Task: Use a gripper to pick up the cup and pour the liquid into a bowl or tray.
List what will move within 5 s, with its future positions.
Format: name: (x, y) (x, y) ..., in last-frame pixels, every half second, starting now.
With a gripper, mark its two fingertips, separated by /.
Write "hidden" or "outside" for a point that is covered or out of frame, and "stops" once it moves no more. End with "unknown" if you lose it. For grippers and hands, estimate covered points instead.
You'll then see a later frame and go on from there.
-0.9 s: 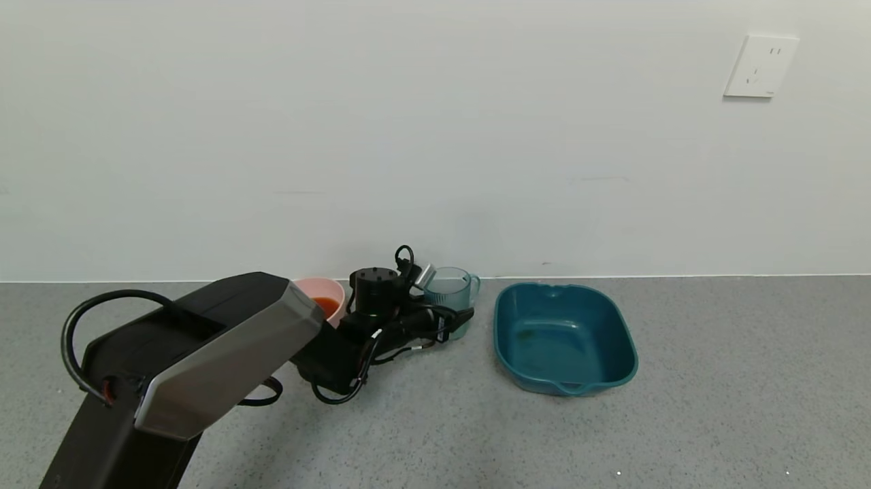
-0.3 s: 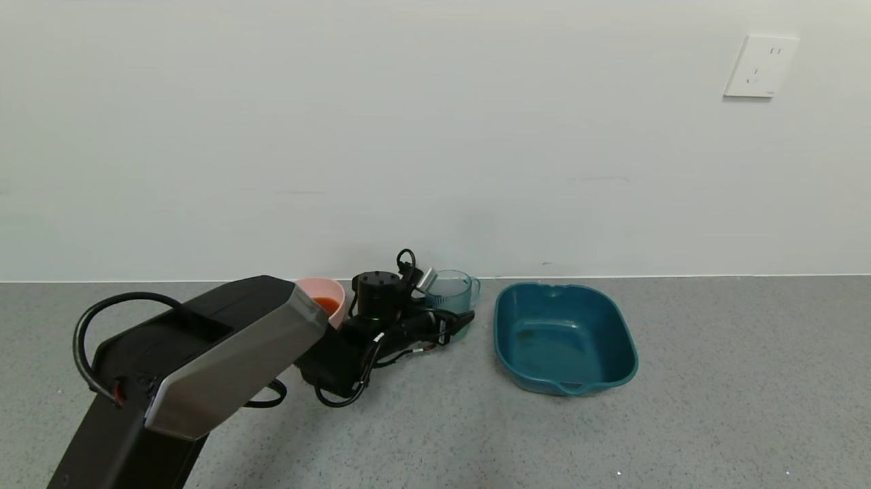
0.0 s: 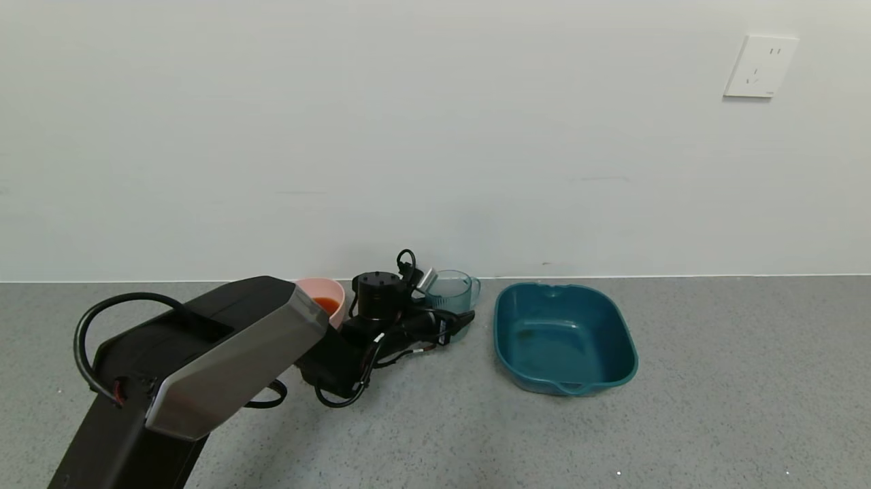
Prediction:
robot's left gripper: (439, 299)/(469, 312) (436, 299)/(471, 315) (433, 299)/(471, 315) (426, 300)/(466, 318) (411, 301)/(452, 320) (386, 302)/(432, 323) (330, 296)/(386, 318) (183, 290)/(261, 308) outside/(94, 374) outside outside

